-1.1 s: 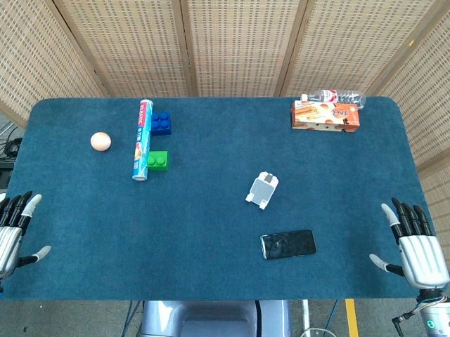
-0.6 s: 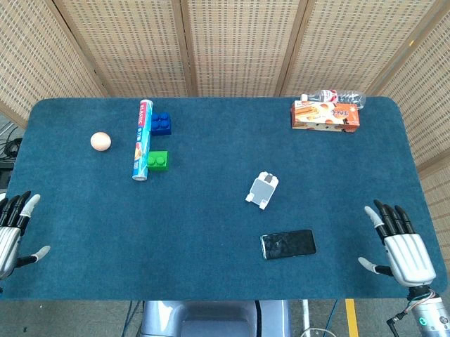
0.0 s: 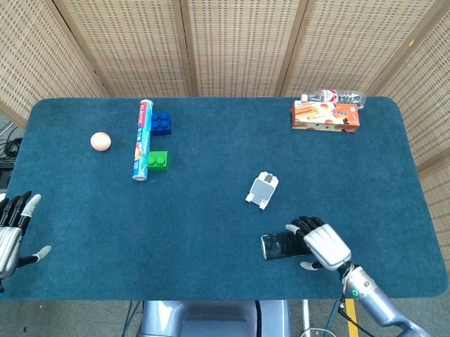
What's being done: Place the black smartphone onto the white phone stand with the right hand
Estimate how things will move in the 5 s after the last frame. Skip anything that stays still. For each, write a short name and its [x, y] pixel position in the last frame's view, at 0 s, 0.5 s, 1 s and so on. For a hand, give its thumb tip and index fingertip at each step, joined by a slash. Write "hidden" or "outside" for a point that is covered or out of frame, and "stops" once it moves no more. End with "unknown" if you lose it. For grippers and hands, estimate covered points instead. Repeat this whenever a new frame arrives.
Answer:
black smartphone: [288, 244] [288, 244] [288, 244] [289, 246] [290, 245] [287, 224] [276, 189] [277, 183] [274, 184] [271, 185] [271, 186]
right robot hand: [301, 264]/[286, 226] [295, 260]/[281, 225] [294, 260]/[279, 228] [293, 260]/[282, 231] [295, 259]/[283, 230] [294, 235]/[278, 210] [288, 196]/[263, 179] [291, 190]/[269, 171] [290, 190]/[267, 172] [288, 192]/[264, 173] [286, 192]/[263, 172]

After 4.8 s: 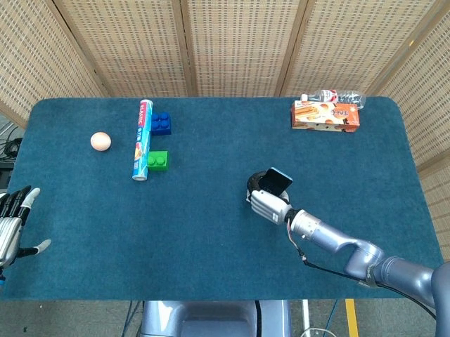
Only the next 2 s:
right robot hand: [285, 192]/[263, 173] [286, 191]/[263, 171] [283, 190]/[255, 169] [282, 192]/[252, 167] [293, 196]/[274, 173]

